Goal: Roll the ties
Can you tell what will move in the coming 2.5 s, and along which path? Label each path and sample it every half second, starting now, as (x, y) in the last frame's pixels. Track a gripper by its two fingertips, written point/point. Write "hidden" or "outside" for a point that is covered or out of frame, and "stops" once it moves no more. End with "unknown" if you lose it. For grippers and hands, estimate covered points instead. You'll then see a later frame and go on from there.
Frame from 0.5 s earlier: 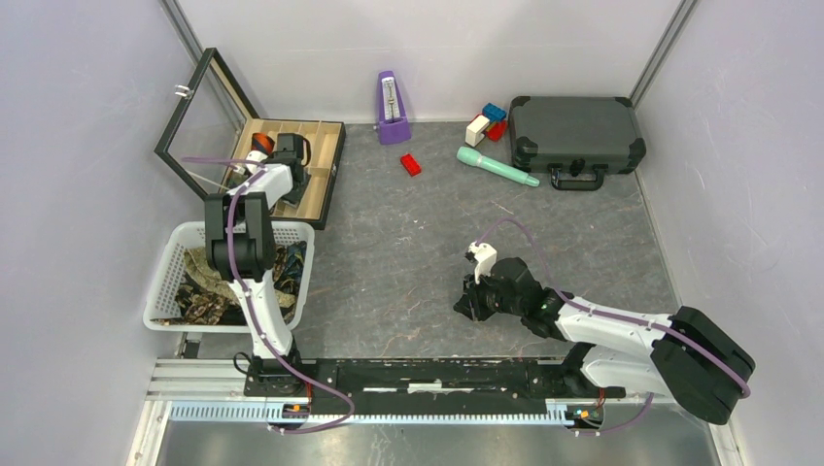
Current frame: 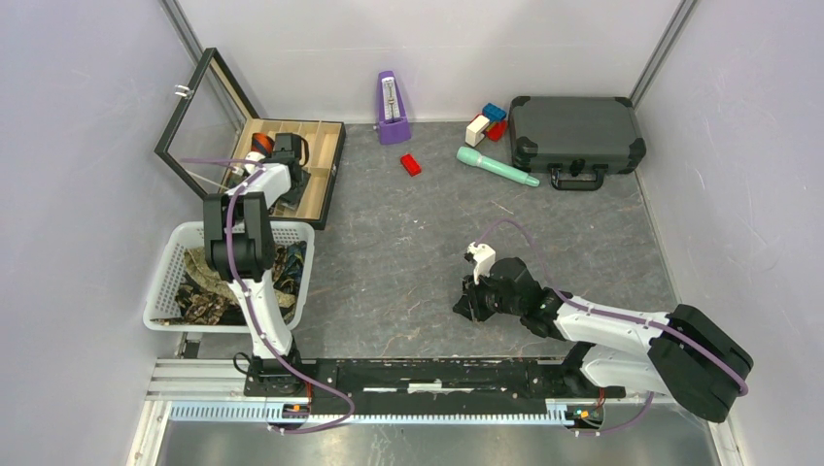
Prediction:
robot's left gripper: (291, 204)/(299, 187) (285, 213)/(298, 186) (280, 208)/(292, 180) (263, 174)/(281, 143) (262, 203)/(288, 175) (273, 269)/(300, 246)
robot's right gripper: (454, 308)/(456, 306) (453, 306)/(456, 304) (453, 305)/(455, 303) (442, 292)/(458, 279) (448, 254)/(477, 234) (472, 242)/(504, 223)

